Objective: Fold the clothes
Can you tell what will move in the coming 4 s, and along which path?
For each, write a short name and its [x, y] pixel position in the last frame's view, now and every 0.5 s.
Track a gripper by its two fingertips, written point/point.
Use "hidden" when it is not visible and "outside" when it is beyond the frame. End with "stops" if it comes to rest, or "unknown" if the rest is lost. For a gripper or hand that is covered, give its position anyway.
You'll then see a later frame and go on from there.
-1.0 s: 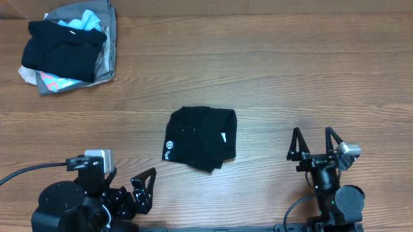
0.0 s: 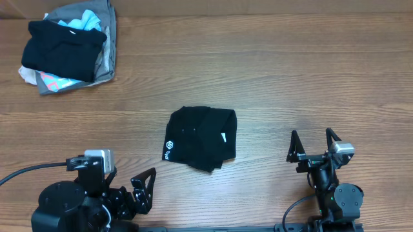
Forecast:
robot's left gripper: [115, 169]/[152, 169] [115, 169]/[152, 169] [99, 168]/[135, 160] [98, 136]/[132, 132] [100, 134]/[132, 130] [103, 139]/[136, 135] stops

